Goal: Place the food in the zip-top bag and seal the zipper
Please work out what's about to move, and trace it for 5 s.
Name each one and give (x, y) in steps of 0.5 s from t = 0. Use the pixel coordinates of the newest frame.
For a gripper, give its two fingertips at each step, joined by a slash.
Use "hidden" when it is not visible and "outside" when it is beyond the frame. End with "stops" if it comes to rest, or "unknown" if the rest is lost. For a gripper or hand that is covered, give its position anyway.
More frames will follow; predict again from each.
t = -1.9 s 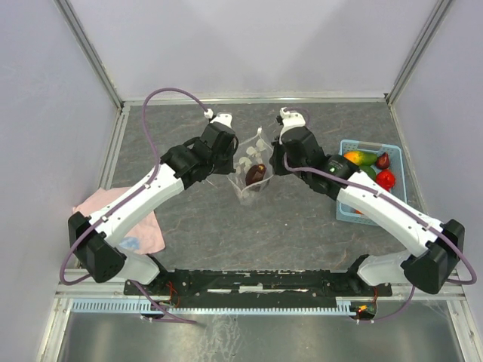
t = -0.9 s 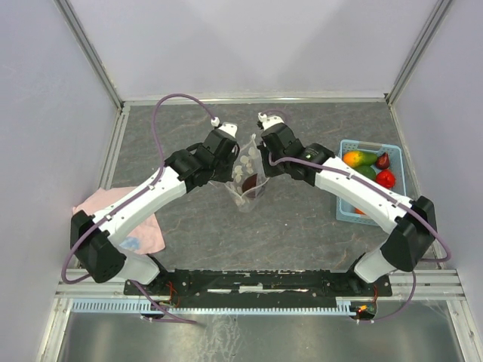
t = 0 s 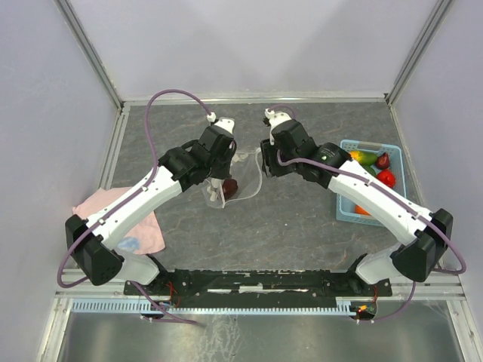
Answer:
clear dotted zip-top bag: (233, 177) (232, 178) (232, 178) (231, 178) (231, 178) (230, 178) (230, 178) (230, 181) (231, 183) (231, 186) (228, 189)
dark maroon fruit: (229, 188) (229, 189) (229, 190) (229, 191) (228, 191) (228, 191) (227, 191) (228, 192) (229, 194) (231, 196) (225, 198)
orange fruit: (366, 208) (367, 208) (367, 209) (366, 209) (359, 207) (353, 205) (360, 201) (338, 179) (289, 163) (249, 171) (242, 174)
robot's left gripper: (226, 168)/(226, 168) (226, 171)/(226, 171) (226, 172)/(226, 172) (223, 172)/(223, 172) (222, 171)/(222, 171) (223, 172)/(223, 172) (223, 172)/(223, 172) (226, 174)/(226, 174) (229, 176)/(229, 176) (231, 178)/(231, 178) (233, 178)/(233, 178)
robot's right gripper: (263, 167)/(273, 164) (311, 175)/(328, 175) (349, 187)/(374, 196) (356, 198)/(380, 210) (345, 202)/(367, 214) (342, 204)/(361, 214) (349, 196)/(370, 206) (326, 174)/(348, 178) (276, 168)/(294, 161) (235, 180)/(248, 167) (235, 185)/(249, 174)

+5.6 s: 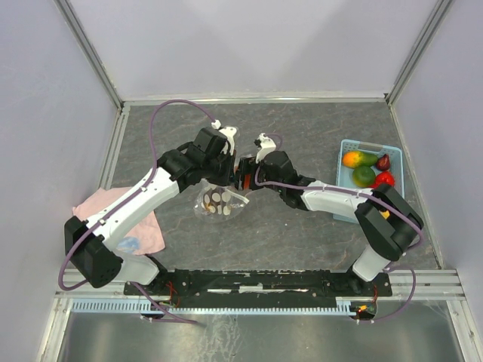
clear dotted zip-top bag: (224, 192) (226, 189) (228, 187) (230, 186) (230, 184) (236, 180) (243, 178) (241, 177) (237, 176) stops
dark maroon fruit: (216, 201) (216, 200) (216, 199) (217, 199) (218, 198) (230, 196) (244, 194) (237, 199) (233, 198) stops
orange fruit: (243, 178) (240, 182) (237, 186) (236, 186) (236, 184) (240, 176) (246, 171) (238, 176) (234, 176) stops
robot's left gripper: (235, 181)/(235, 181) (235, 179)/(235, 179) (232, 177)/(232, 177) (232, 177)/(232, 177) (232, 177)/(232, 177) (228, 175)/(228, 175) (223, 170)/(223, 170) stops
robot's right gripper: (230, 179)/(246, 176) (229, 175)/(248, 176) (241, 171)/(262, 169) (254, 178)/(269, 177) (258, 184)/(258, 184) (264, 170)/(264, 170) (278, 163)/(278, 163) (268, 168)/(272, 167) (286, 171)/(299, 167) (331, 181)/(350, 182) (358, 177)/(384, 187)

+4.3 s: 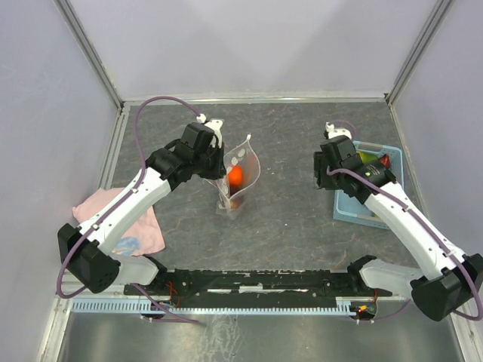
red apple: hidden (375, 197) (375, 197) (372, 198) (368, 193) (361, 185) (323, 166) (271, 155) (237, 160) (239, 164) (240, 173)
robot's right gripper: (316, 180)/(333, 180) (350, 176)/(374, 183) (364, 184)/(388, 197) (362, 189)/(384, 202) (359, 190)/(377, 201) (354, 180)/(374, 191) (318, 160)/(339, 162) (258, 160)/(275, 149) (227, 170)/(240, 154) (230, 171)/(244, 156) (229, 167)/(248, 153)

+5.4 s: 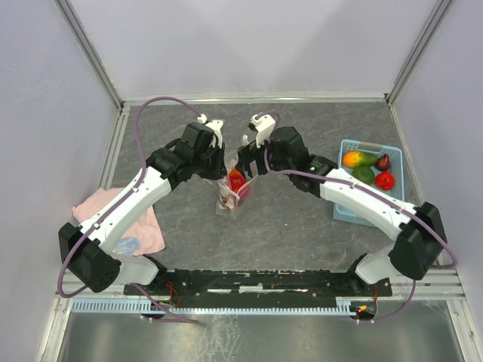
clear dotted zip-top bag: (235, 179) (236, 175) (239, 172) (241, 173) (242, 174) (244, 176) (245, 178) (241, 178) (234, 176) (230, 174) (223, 173)
dark maroon fruit: (229, 200) (228, 198) hidden hidden hidden hidden hidden hidden hidden hidden (215, 186)
orange fruit: (235, 178) (237, 172) (244, 166) (247, 169) (251, 173) (254, 173) (257, 174) (250, 175) (238, 176) (234, 173) (224, 169)
red apple: (239, 187) (239, 192) (243, 189) (244, 193) (244, 198) (247, 200) (250, 201) (246, 202) (238, 201) (230, 198) (217, 195)
robot's left gripper: (227, 173)/(227, 173) (227, 174)/(227, 174) (226, 173)/(226, 173) (226, 172)/(226, 172) (229, 172)/(229, 172) (229, 173)/(229, 173) (230, 176)/(230, 176) (229, 175)/(229, 175) (228, 172)/(228, 172) (224, 168)/(224, 168) (216, 165)/(216, 165)
robot's right gripper: (237, 166)/(257, 152) (248, 161)/(268, 153) (251, 150)/(251, 150) (255, 149)/(255, 149) (249, 154)/(249, 154) (250, 152)/(250, 152) (257, 156)/(257, 156) (256, 154)/(256, 154) (266, 148)/(269, 147) (320, 158)/(334, 157) (355, 163)/(376, 168)

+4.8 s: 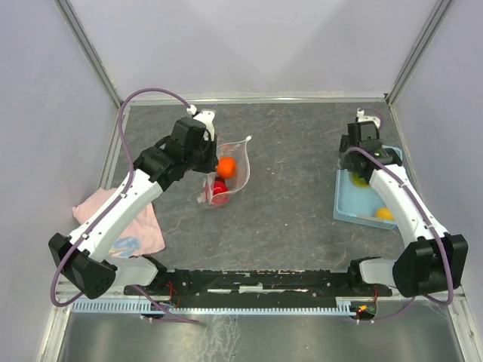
clear dotted zip-top bag: (224, 172) (220, 175) (220, 175) (220, 175) (220, 175) (221, 176) (223, 177) (224, 178) (224, 180) (224, 184) (223, 188)
orange fruit: (226, 167) (220, 171) (220, 171) (220, 171) (220, 171) (221, 172) (222, 172) (223, 173) (223, 174) (220, 178) (217, 183)
red apple: (217, 193) (217, 198) (217, 198) (217, 198) (217, 198) (218, 198) (218, 199) (217, 200) (218, 200) (219, 202) (222, 206)
red bell pepper: hidden (385, 180) (384, 181) (382, 180) (382, 178) (364, 172) (335, 160) (280, 162) (247, 168) (237, 169) (235, 168)
robot's left gripper: (218, 162)/(218, 162) (215, 169)/(215, 169) (216, 169)/(216, 169) (216, 169)/(216, 169) (216, 169)/(216, 169) (220, 172)/(220, 172) (223, 174)/(223, 174) (224, 174)/(224, 174) (224, 174)/(224, 174) (226, 175)/(226, 175) (228, 176)/(228, 176)
robot's right gripper: (345, 164)/(365, 166) (370, 163)/(389, 170) (375, 174)/(393, 185) (372, 176)/(389, 188) (374, 176)/(388, 186) (360, 165)/(376, 174) (319, 160)/(336, 163) (265, 166)/(279, 164) (233, 175)/(246, 174) (229, 172)/(243, 174) (222, 171)/(237, 170)

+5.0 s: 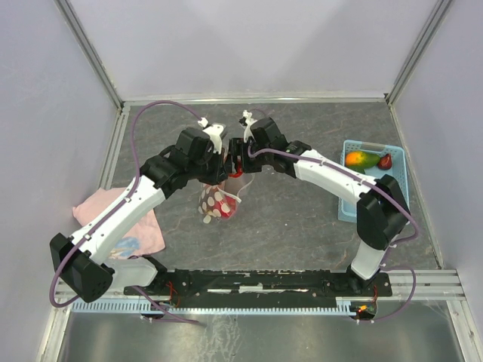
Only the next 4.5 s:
clear dotted zip-top bag: (223, 189) (223, 188) (223, 186) (226, 180) (231, 174) stops
orange fruit: (217, 183) (216, 183) (217, 182) (221, 176) (227, 169) (233, 170) stops
red apple: (222, 206) (221, 206) (220, 206) (225, 201) (230, 196) (234, 197) stops
red bell pepper: (235, 167) (230, 175) (223, 186) (227, 183) (232, 180) (239, 179) stops
robot's left gripper: (228, 176)/(228, 176) (226, 177)/(226, 177) (225, 175)/(225, 175) (225, 175)/(225, 175) (220, 172)/(220, 172) stops
robot's right gripper: (222, 172)/(236, 170) (220, 174)/(236, 170) (231, 171)/(248, 166) (245, 168)/(258, 164) (249, 159)/(249, 159) (255, 159)/(260, 158) (302, 153)/(318, 152) (347, 160)/(364, 168) (366, 152)/(379, 168) (362, 151)/(372, 168)

